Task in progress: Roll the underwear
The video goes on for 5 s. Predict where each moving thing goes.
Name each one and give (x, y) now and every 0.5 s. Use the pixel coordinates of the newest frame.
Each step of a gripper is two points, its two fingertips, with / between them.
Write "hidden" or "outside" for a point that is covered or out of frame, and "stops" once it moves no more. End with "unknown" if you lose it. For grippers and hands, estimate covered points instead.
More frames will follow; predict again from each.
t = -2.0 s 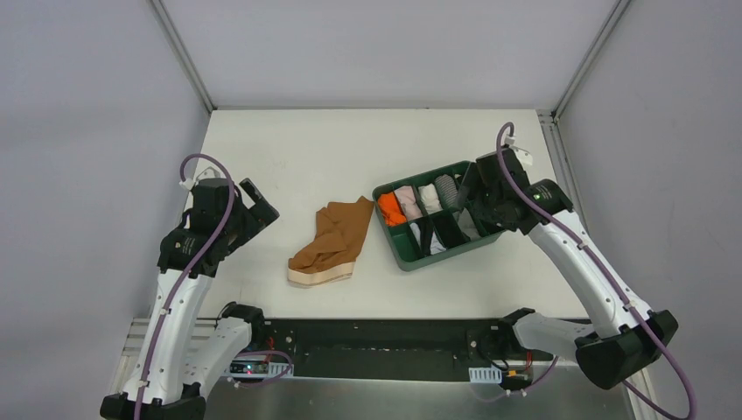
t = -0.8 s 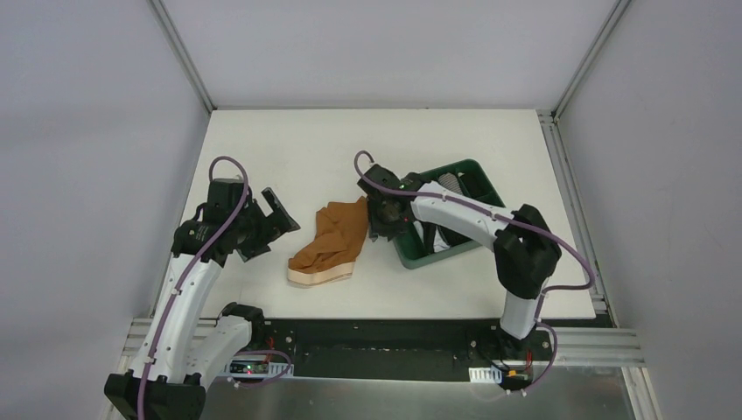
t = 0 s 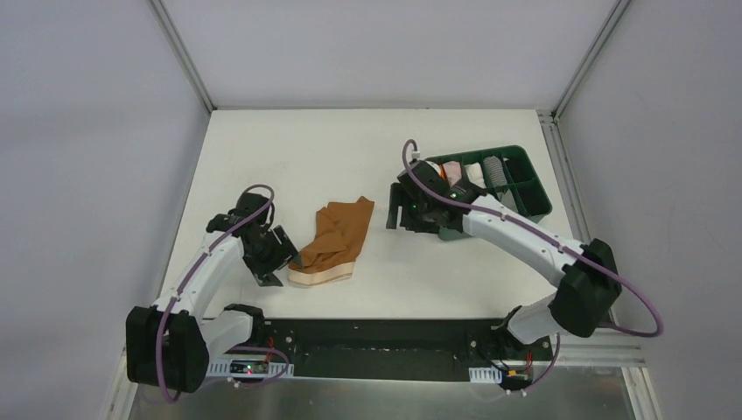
brown underwear with beige waistband: (333, 242) (334, 236) (347, 240) (359, 254) (358, 253) (353, 253) (351, 251) (348, 244) (343, 233) (340, 232) (338, 238)
robot's left gripper: (282, 282)/(302, 267) (285, 233)/(286, 232) (361, 281)/(387, 278) (308, 242)/(333, 229) (309, 242)/(335, 230) (316, 238)/(317, 238) (309, 243)/(310, 243) (302, 180)/(303, 180) (275, 149)/(276, 148) (271, 278)/(296, 260) (295, 252)/(298, 249)
robot's right gripper: (389, 225)/(415, 228) (424, 221)/(450, 228) (451, 218)/(476, 230) (429, 248)/(451, 264) (411, 261)/(423, 285) (402, 265)/(411, 291) (386, 290)/(387, 293) (402, 205)/(402, 205) (394, 161)/(394, 161) (406, 254)/(425, 267) (389, 241)/(389, 241)

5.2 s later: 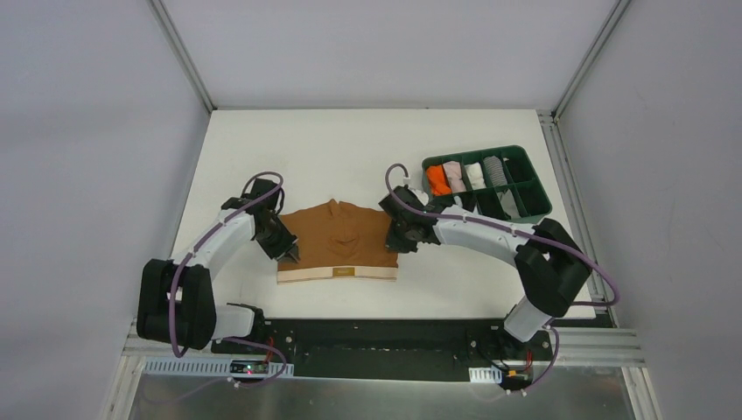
brown underwear with beige waistband: (337, 241) (344, 243) (354, 246) (358, 247) (358, 247) (358, 247) (359, 247) (359, 248) stops
robot's left gripper: (295, 259)/(298, 257) (297, 260)/(300, 258) (307, 217)/(322, 212) (337, 251)/(359, 255) (386, 286)/(402, 296) (387, 294)/(398, 302) (382, 294)/(388, 298) (383, 295)/(384, 296) (384, 298)/(385, 298) stops
robot's right gripper: (390, 248)/(390, 248) (402, 284)/(402, 284) (417, 258)/(422, 261) (428, 253)/(435, 259) (443, 250)/(451, 258) (454, 251)/(462, 260) (454, 255)/(463, 265) (450, 256)/(461, 268) (424, 271)/(435, 284) (417, 266)/(423, 273) (429, 270)/(429, 270)

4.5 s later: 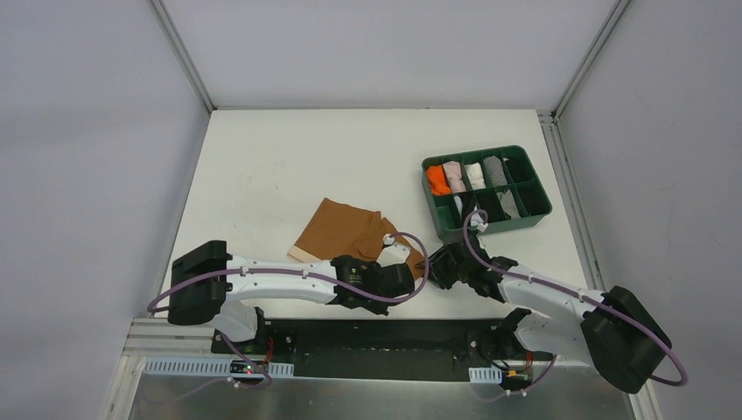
brown underwear with beige waistband: (361, 249) (364, 251) (375, 256) (374, 254) (372, 252) (367, 251) (363, 251) stops
robot's left gripper: (381, 301)/(382, 302) (382, 303)/(383, 304) (398, 311)/(399, 311) (375, 286)/(376, 286) (352, 272)/(353, 272) (330, 268)/(332, 268) (315, 266)/(316, 266) (312, 266)/(313, 266) (310, 269)/(311, 269) (301, 259)/(319, 256) (313, 266)/(315, 266)
robot's right gripper: (418, 266)/(423, 274) (429, 271)/(429, 271) (440, 259)/(440, 259) (422, 240)/(422, 240) (393, 219)/(393, 219) (370, 215)/(370, 215) (358, 220)/(358, 220) (356, 222)/(356, 222) (350, 216)/(354, 218) (355, 215)/(369, 221) (350, 263)/(350, 263)

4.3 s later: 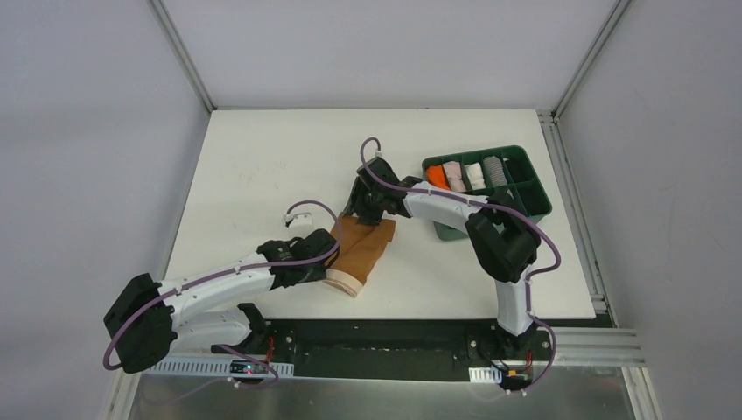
robot's left gripper: (302, 269)/(316, 268) (307, 258)/(314, 257) (314, 271)/(315, 270) (318, 265)/(319, 265) (315, 260)/(320, 259) (328, 266)/(330, 265) (329, 258)/(332, 257) (317, 256)/(327, 253) (317, 261)/(329, 259) (325, 275)/(326, 275) (325, 294)/(327, 293)
robot's right gripper: (344, 214)/(358, 220) (363, 234)/(367, 237) (342, 270)/(342, 270) (352, 272)/(352, 272) (341, 279)/(341, 279) (348, 272)/(348, 272) (354, 277)/(354, 277) (355, 289)/(355, 289) (359, 289)/(359, 289) (396, 246)/(398, 248) (392, 240)/(392, 240)

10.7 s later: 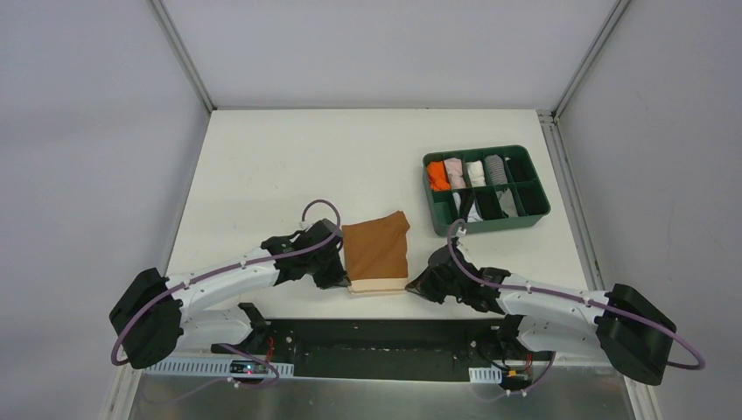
robot's left gripper: (347, 281)/(348, 281) (341, 288)/(350, 286) (347, 286)/(350, 285) (347, 280)/(348, 280) (345, 286)/(356, 282) (352, 284)/(353, 284) (343, 276)/(344, 275) (337, 282)/(342, 280) (342, 264)/(353, 260) (339, 245)/(351, 241) (338, 239)/(339, 239)

